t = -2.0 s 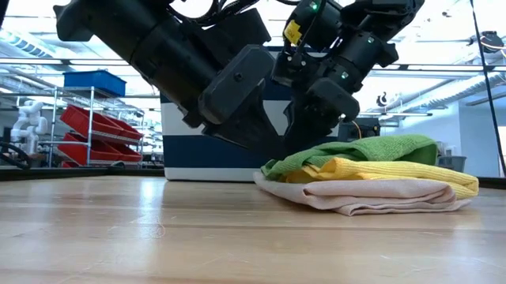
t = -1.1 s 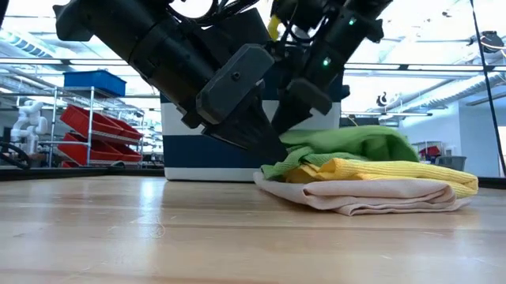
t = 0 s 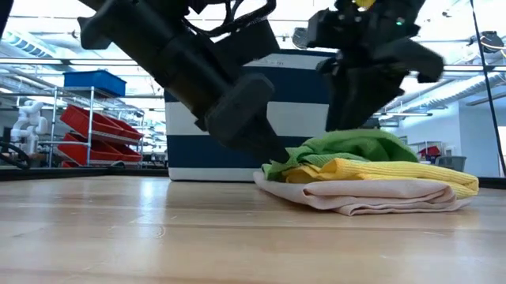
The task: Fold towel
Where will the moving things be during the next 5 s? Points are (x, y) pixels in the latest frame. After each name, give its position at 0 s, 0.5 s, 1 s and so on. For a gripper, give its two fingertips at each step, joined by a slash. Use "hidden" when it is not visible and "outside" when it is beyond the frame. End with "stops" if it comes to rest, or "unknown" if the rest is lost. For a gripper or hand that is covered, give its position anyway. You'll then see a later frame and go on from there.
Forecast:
green towel: (344, 152) (350, 155) (355, 155) (351, 151) (347, 147) (345, 145) (346, 148) (350, 153) (354, 155) (353, 156) (357, 158)
yellow towel: (379, 174) (383, 175) (387, 175) (388, 175) (388, 174) (386, 172) (391, 176) (399, 177) (405, 179) stops
pale pink towel: (362, 194) (362, 194) (365, 194) (367, 195) (373, 195) (382, 197) (384, 200) (384, 202) stops
robot's left gripper: (277, 153)/(286, 160) (290, 179)/(299, 188) (296, 178)/(307, 187) (300, 177)/(306, 183) (309, 163)/(311, 164) (332, 129)/(334, 130) (353, 129)/(354, 129) (358, 139)/(359, 138) (363, 135)/(363, 134) (365, 131)/(365, 121) (354, 129)/(360, 136)
robot's right gripper: (336, 134)/(325, 131) (359, 132)/(343, 129) (368, 154)/(345, 144) (351, 152)/(350, 151) (338, 122)/(338, 121) (347, 126)/(346, 126) (347, 127)/(347, 127) (385, 140)/(376, 137) (447, 136)/(414, 138) (466, 126)/(407, 134) (422, 121)/(373, 128)

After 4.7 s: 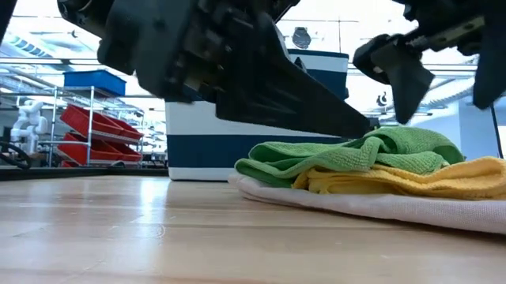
green towel: (353, 156) (360, 160) (367, 163) (370, 164) (368, 163) (367, 162) (368, 164) (368, 165) (385, 155) (394, 152) (387, 149)
yellow towel: (406, 180) (410, 181) (413, 183) (414, 183) (413, 183) (413, 183) (414, 185) (414, 188) (415, 182) (417, 179) (413, 175)
pale pink towel: (383, 204) (384, 206) (386, 208) (387, 209) (387, 209) (388, 210) (392, 213) (395, 217) (395, 214) (398, 214) (394, 211)
robot's left gripper: (364, 129)/(364, 126) (351, 129)/(358, 139) (327, 174)/(311, 201) (315, 163)/(298, 199) (307, 164)/(284, 204) (306, 168)/(282, 218) (302, 167)/(278, 219) (297, 183)/(274, 230) (302, 179)/(291, 206) (299, 191)/(298, 193) (290, 198)/(290, 199)
robot's right gripper: (478, 108)/(404, 123) (439, 145)/(386, 156) (465, 157)/(401, 168) (445, 135)/(385, 153) (389, 135)/(353, 144) (357, 138)/(336, 144) (362, 152)/(345, 162) (346, 176)/(329, 188) (337, 149)/(317, 171) (386, 145)/(342, 167) outside/(414, 127)

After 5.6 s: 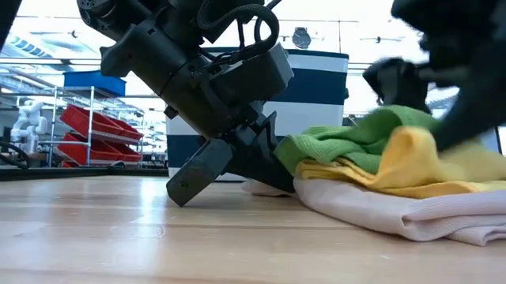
green towel: (376, 146) (381, 151) (380, 155) (370, 158) (357, 150) (333, 86) hidden hidden hidden hidden hidden
yellow towel: (407, 168) (407, 176) (407, 179) (398, 179) (387, 162) (374, 98) (348, 45) (314, 14) (300, 4) (300, 9) hidden
pale pink towel: (387, 207) (387, 207) (387, 207) (376, 206) (359, 188) (338, 128) (311, 69) (284, 26) (274, 12) (276, 16) hidden
robot's left gripper: (291, 198)/(291, 199) (293, 198)/(292, 199) (292, 198)/(292, 199) (293, 199)/(292, 201) (293, 196)/(293, 197) (298, 110)/(298, 110) (271, 18)/(271, 18) outside outside outside (255, 24)/(255, 25)
robot's right gripper: (435, 158)/(380, 151) (476, 37)/(403, 63) outside/(429, 167) (492, 247)/(414, 207) (420, 218)/(416, 216) (393, 99)/(392, 98) (356, 9)/(356, 9) outside outside outside outside

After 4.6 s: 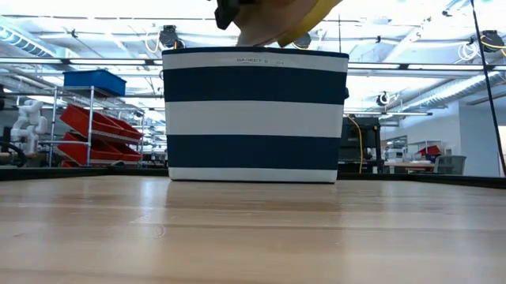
robot's left gripper: outside (252, 30)/(252, 30) (235, 62)/(235, 63) (231, 81)/(231, 81) (236, 84)/(233, 91) (238, 77)/(236, 86) (245, 19)/(247, 25) outside outside outside outside
robot's right gripper: outside outside (282, 56)/(281, 55) (288, 87)/(284, 85) (290, 86)/(284, 83) (289, 77)/(283, 74) (302, 10)/(295, 8) outside outside outside outside

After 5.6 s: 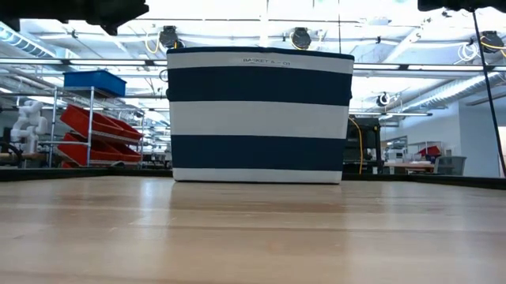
robot's left gripper: (152, 10)/(148, 3) (154, 21)/(151, 13) (154, 21)/(151, 13) (154, 21)/(151, 12) (155, 22)/(151, 13) (155, 25)/(151, 17) (154, 23)/(150, 14) (157, 29)/(153, 20) (159, 33)/(155, 26) (160, 42)/(158, 36) (159, 39)/(160, 34)
robot's right gripper: outside outside outside outside outside outside outside outside (395, 45)/(394, 45) (395, 67)/(395, 67) (417, 53)/(416, 54)

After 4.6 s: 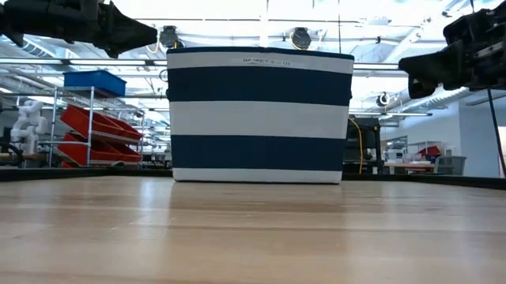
robot's left gripper: (160, 42)/(159, 36) (157, 36)/(158, 31) (132, 35)/(130, 27) (142, 77)/(140, 71) stops
robot's right gripper: (398, 64)/(397, 64) (421, 51)/(420, 51) (426, 48)/(425, 48) (426, 48)/(426, 48) (427, 48)/(426, 48) (427, 48)/(426, 48) (429, 47)/(428, 47) (425, 47)/(424, 48) stops

